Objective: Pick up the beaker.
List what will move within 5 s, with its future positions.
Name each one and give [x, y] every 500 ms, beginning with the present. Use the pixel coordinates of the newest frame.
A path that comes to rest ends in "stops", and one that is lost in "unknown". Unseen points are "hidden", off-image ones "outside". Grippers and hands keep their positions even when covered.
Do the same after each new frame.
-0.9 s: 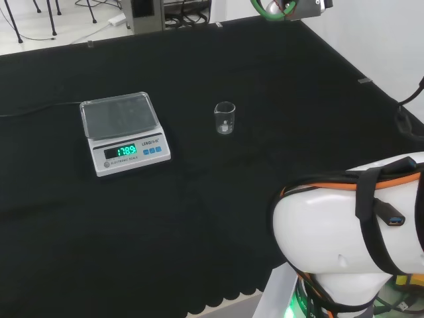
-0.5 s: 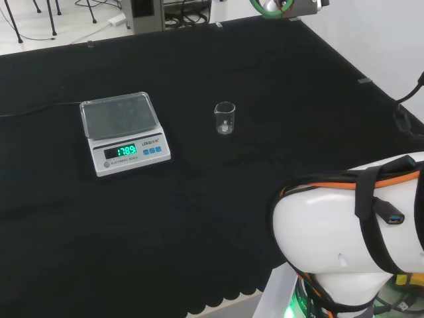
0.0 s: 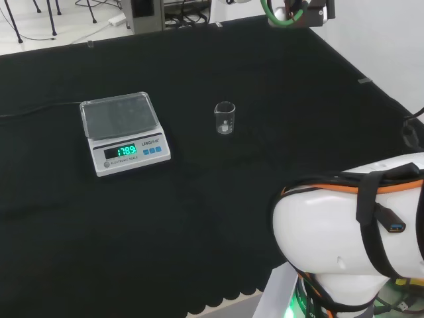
robot's hand: outside [221, 3] [212, 42] [205, 52] [202, 68] [201, 74] [207, 91] [210, 104] [210, 103] [213, 108] [220, 115]

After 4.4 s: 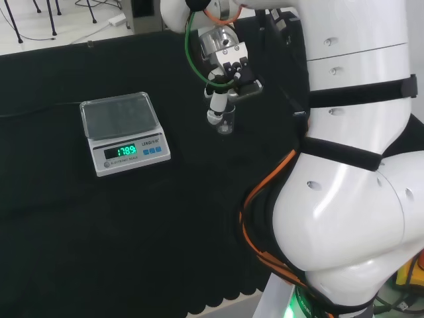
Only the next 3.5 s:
small clear glass beaker: [225, 118] [224, 120] [224, 122] [224, 124] [222, 118] [219, 106] [216, 92] [213, 81]
robot's hand: [212, 105] [219, 115] [227, 117] [221, 118] [219, 114] [216, 101] [212, 86] [210, 74]

